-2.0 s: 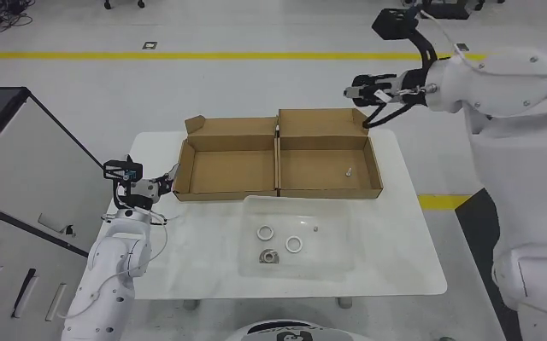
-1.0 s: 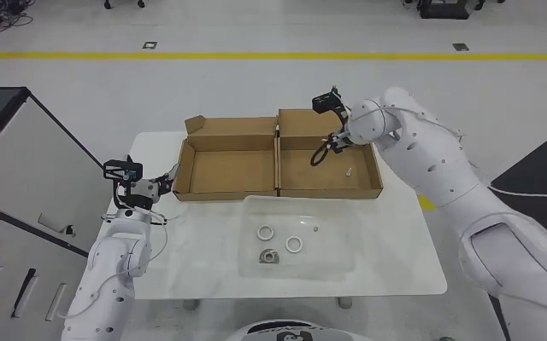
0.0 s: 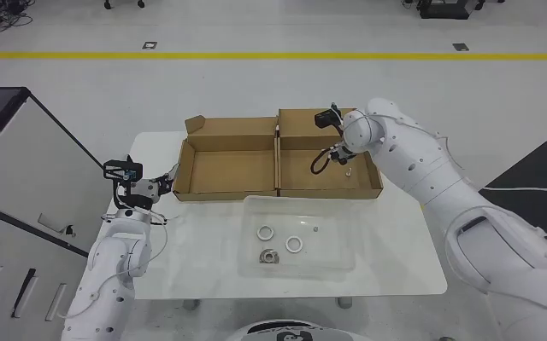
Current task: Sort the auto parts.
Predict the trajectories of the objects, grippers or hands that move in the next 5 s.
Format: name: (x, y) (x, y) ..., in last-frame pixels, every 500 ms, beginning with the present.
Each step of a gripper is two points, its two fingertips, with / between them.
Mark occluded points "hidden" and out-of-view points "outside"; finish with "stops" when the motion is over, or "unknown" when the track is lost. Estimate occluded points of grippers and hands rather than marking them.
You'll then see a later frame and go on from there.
robot's right gripper: (338, 159)/(339, 159) (339, 169)/(339, 168) (337, 173)/(338, 173) (318, 173)/(350, 159) (308, 171)/(342, 147) (320, 194)/(349, 160) (320, 231)/(338, 186) (323, 248)/(333, 199) (320, 257)/(327, 204) (319, 264)/(323, 214) (315, 253)/(321, 217)

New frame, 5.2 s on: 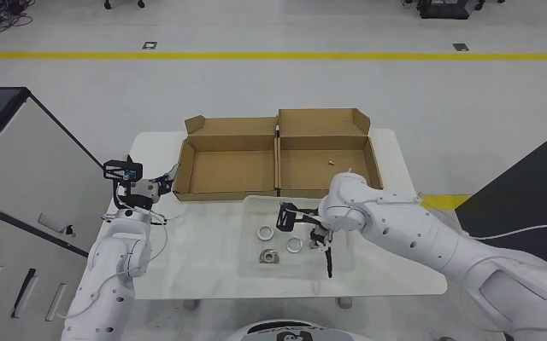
silver flange bolt: hidden hidden hidden hidden hidden hidden hidden (309, 238) (310, 221) (338, 192) (409, 172)
robot's right gripper: (313, 249)/(320, 216) (312, 241)/(318, 218) (312, 239)/(318, 218) (316, 239)/(323, 218) (314, 238)/(320, 220) (319, 228)/(319, 228) (315, 230)/(315, 229) (314, 236)/(314, 236) (313, 216)/(313, 215) (324, 192)/(324, 192) (400, 177)/(398, 177)

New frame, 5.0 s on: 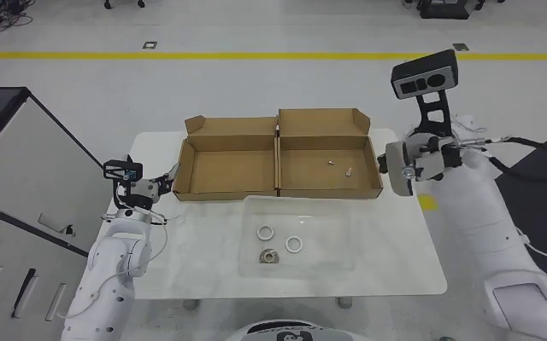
silver flange bolt: (409, 172) (437, 148) (457, 128) (434, 124) (393, 118) (465, 105) (397, 120) (418, 130) (413, 123) (388, 98) (356, 82)
robot's right gripper: (400, 177)/(398, 177) (404, 179)/(403, 179) (470, 142)/(468, 143) (402, 129)/(400, 129) (382, 133)/(381, 133) (460, 111)/(458, 112) (380, 128)/(379, 128) (408, 139)/(406, 139) (408, 139)/(406, 139) (376, 95)/(375, 95) (353, 81)/(353, 81)

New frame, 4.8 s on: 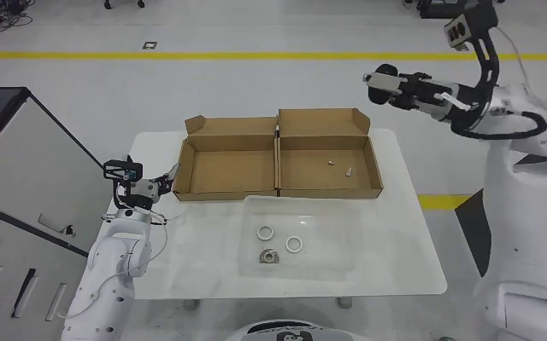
silver flange bolt: (367, 78) (340, 89) (331, 109) (329, 113) (329, 113) hidden hidden hidden hidden hidden hidden
robot's right gripper: (365, 82)/(365, 82) (343, 89)/(344, 89) (332, 115)/(333, 115) (332, 114)/(333, 114) (332, 114)/(333, 114) (340, 121)/(340, 121) (333, 143)/(334, 143) (331, 157)/(332, 156) (334, 163)/(334, 163) (332, 168)/(338, 166) (317, 157)/(351, 148)

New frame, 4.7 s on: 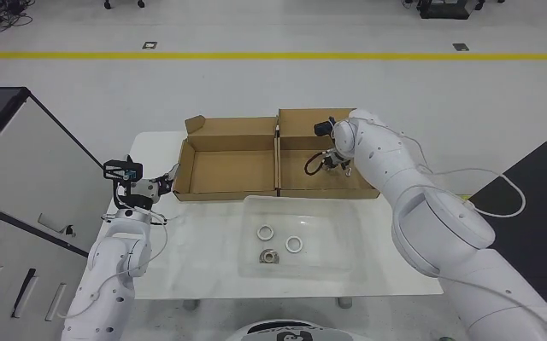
robot's left gripper: (125, 159)/(181, 166) (125, 159)/(181, 166) (125, 159)/(181, 166) (125, 159)/(181, 166) (125, 159)/(181, 166) (125, 159)/(181, 166) (159, 138)/(212, 164) (225, 143)/(261, 188) (272, 171)/(292, 223) (277, 175)/(294, 227) (285, 187)/(297, 239)
robot's right gripper: (324, 169)/(345, 163) (310, 145)/(347, 135) (298, 129)/(331, 115) (344, 158)/(366, 140) (378, 169)/(377, 156) stops

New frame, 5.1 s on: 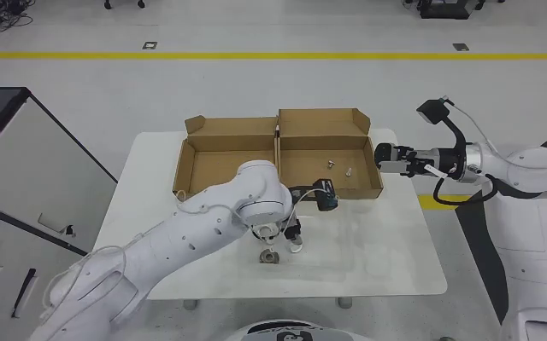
silver metal ring: (294, 245) (294, 245) (294, 245) (294, 245) (294, 245) (294, 245) (296, 243) (300, 237) (306, 225) (310, 207) (302, 182)
robot's left gripper: (289, 194)/(299, 246) (295, 201)/(298, 253) (292, 216)/(292, 247) (290, 222)/(291, 245) (293, 226)/(295, 246) (293, 230)/(294, 247) (293, 235)/(294, 245) (301, 228)/(301, 228) (303, 220)/(303, 220) (310, 198)/(310, 198) (305, 172)/(305, 173)

